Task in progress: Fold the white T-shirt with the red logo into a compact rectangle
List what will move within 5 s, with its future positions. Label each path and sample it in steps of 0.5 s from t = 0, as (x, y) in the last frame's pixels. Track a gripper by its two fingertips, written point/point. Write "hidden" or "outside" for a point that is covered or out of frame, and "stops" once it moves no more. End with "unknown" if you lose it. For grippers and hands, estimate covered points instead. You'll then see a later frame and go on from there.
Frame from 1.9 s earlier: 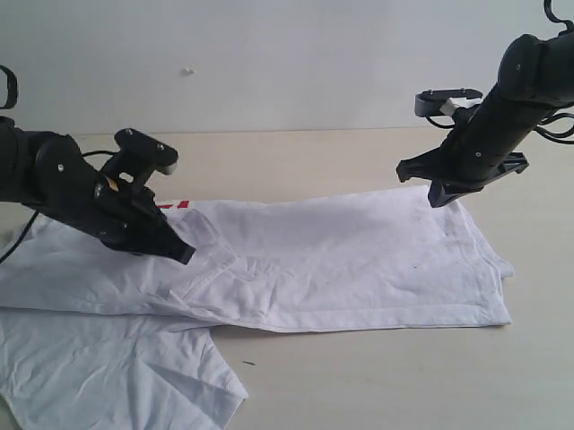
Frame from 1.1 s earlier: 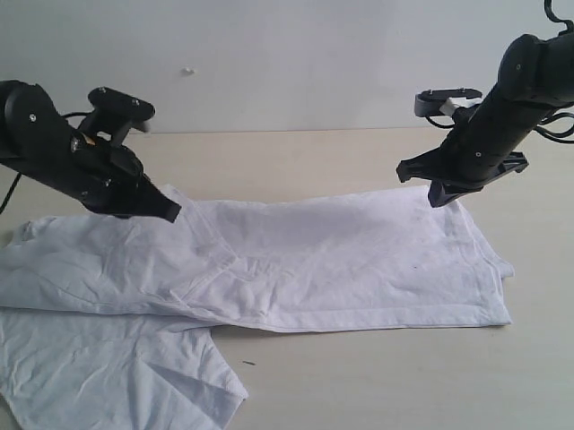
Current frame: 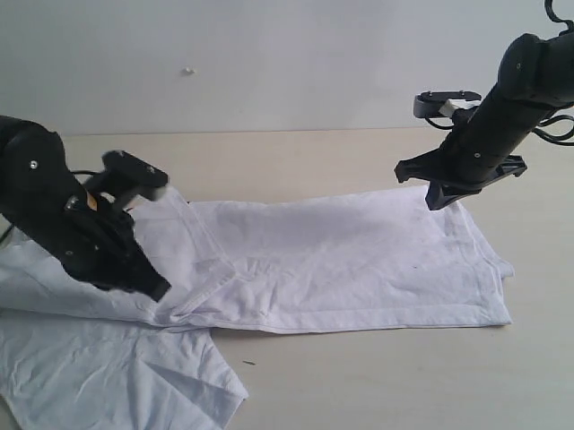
robot's left gripper: (138, 290)/(139, 291) (60, 310)/(60, 310) (51, 298)/(52, 298) (28, 299)/(29, 299) (19, 254)/(25, 254) (33, 277)/(70, 275) (30, 299)/(46, 298) (2, 309)/(4, 309) outside (38, 259)/(51, 259) (52, 316)/(53, 316)

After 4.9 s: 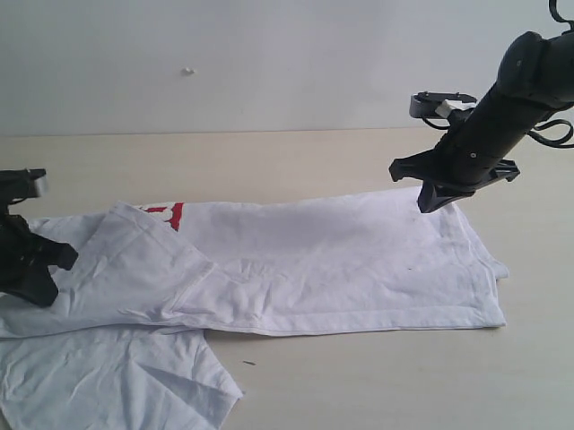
robot's left gripper: (53, 302)/(53, 302) (46, 290)/(47, 290) (127, 226)/(127, 226) (144, 249)/(144, 249) (136, 207)/(136, 207) (128, 218)/(128, 218) (127, 172)/(128, 172) (120, 340)/(121, 340) (140, 425)/outside outside (135, 416)/(137, 421)
robot's right gripper: (421, 208)/(421, 208) (421, 208)/(421, 208) (421, 208)/(421, 208) (421, 208)/(421, 208) (425, 230)/(426, 230) stops

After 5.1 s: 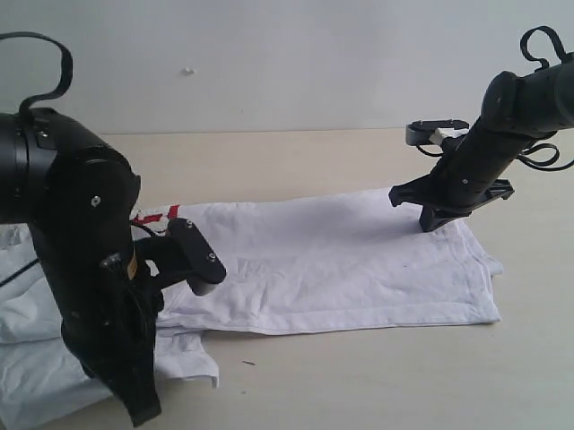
white T-shirt with red logo: (230, 282) (250, 266) stops
robot's left gripper: (128, 387)/(130, 392) (147, 254)/(147, 259) (159, 222)/(159, 226) (155, 194)/(164, 236) (156, 270)/(157, 271) (159, 250)/(159, 250) (150, 203)/(151, 204) (183, 221)/(183, 221) (63, 221)/(64, 221) outside outside/(15, 259)

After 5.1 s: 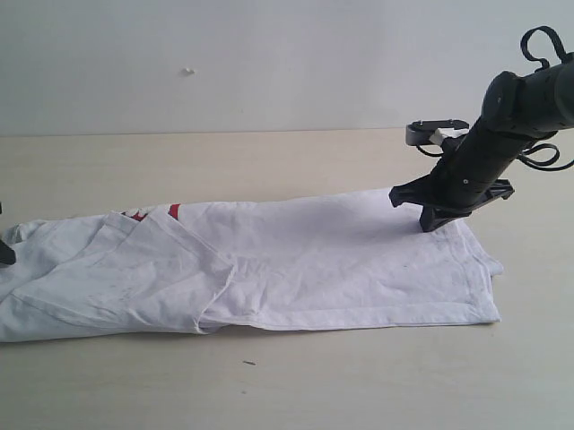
white T-shirt with red logo: (250, 266) (250, 266) (260, 256) (318, 256) (334, 261) (330, 265) (322, 267) (314, 269) (326, 251) (424, 238) (445, 242)
robot's left gripper: outside/(17, 258) outside/(3, 272) (68, 166)/(72, 163) (288, 134)/(293, 133) (311, 165)/(358, 157) (192, 117)/(236, 121) (189, 120)/(233, 124) (186, 127)/(230, 133) (185, 128)/(229, 134) (185, 129)/(229, 135) (223, 160)/(255, 165)
robot's right gripper: (423, 230)/(423, 230) (423, 230)/(423, 230) (406, 212)/(413, 212) (403, 101)/(431, 106) (401, 111)/(444, 118) (358, 229)/(392, 237) (347, 235)/(380, 245) (356, 247)/(358, 248) (374, 166)/(376, 166) (492, 141)/(494, 141) (532, 155)/(534, 154)

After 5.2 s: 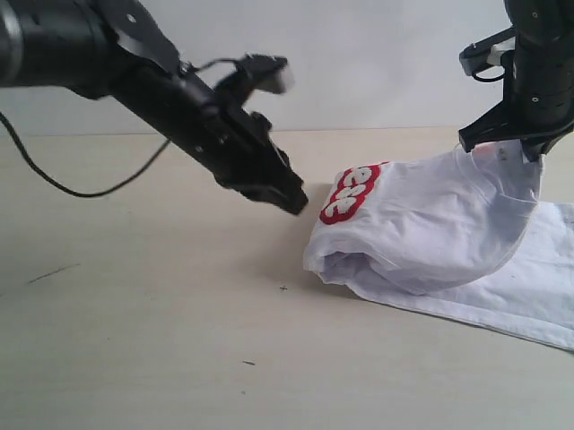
white T-shirt with red logo: (454, 244) (457, 243) (452, 243) (432, 253) (411, 279) (397, 296) (396, 297) (394, 300) (386, 307) (380, 317) (374, 330)
robot's left gripper: (301, 208)/(308, 212) (367, 283)/(367, 283) (334, 264)/(334, 264) (272, 264)/(272, 264) (237, 248)/(238, 248) (210, 137)/(233, 141) (182, 142)/(183, 142) (138, 139)/(138, 139) (119, 129)/(119, 129) (119, 130)/(120, 130) (122, 134)/(123, 134)
robot's right gripper: (531, 156)/(533, 155) (521, 157)/(523, 157) (513, 160)/(515, 159) (498, 165)/(500, 165) (507, 223)/(509, 223) (473, 266)/(509, 260) (435, 266)/(440, 261) (353, 255)/(354, 255) (281, 240)/(281, 240) (259, 354)/(259, 354) (339, 252)/(339, 252)

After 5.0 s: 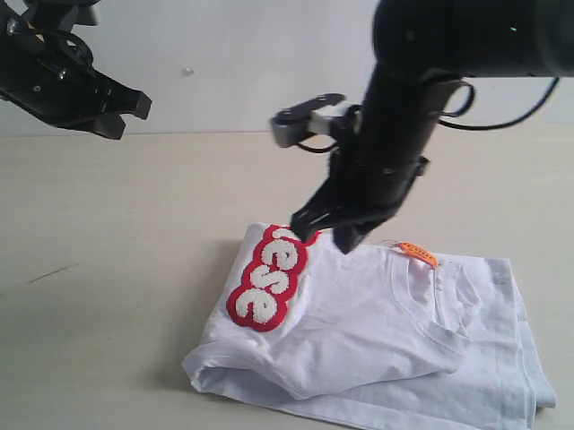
white T-shirt with red logo: (374, 330) (368, 321) (315, 319) (251, 327) (251, 310) (251, 294) (247, 288) (240, 288) stops
robot's left gripper: (122, 134)/(123, 134) (125, 134)/(126, 134) (126, 128)/(127, 128) (124, 207)/(125, 207) (150, 350)/(151, 350) (162, 276)/(163, 276) (89, 148)/(90, 148) (85, 139)/(86, 139) (86, 138)/(87, 138) stops
robot's right gripper: (339, 252)/(339, 252) (433, 303)/(433, 303) (353, 255)/(353, 255) (291, 277)/(291, 277) (359, 227)/(359, 226) (349, 229)/(366, 227) (303, 258)/(345, 263) (287, 252)/(320, 259) (317, 248)/(365, 249) (288, 249)/(334, 256) (275, 257)/(319, 265)

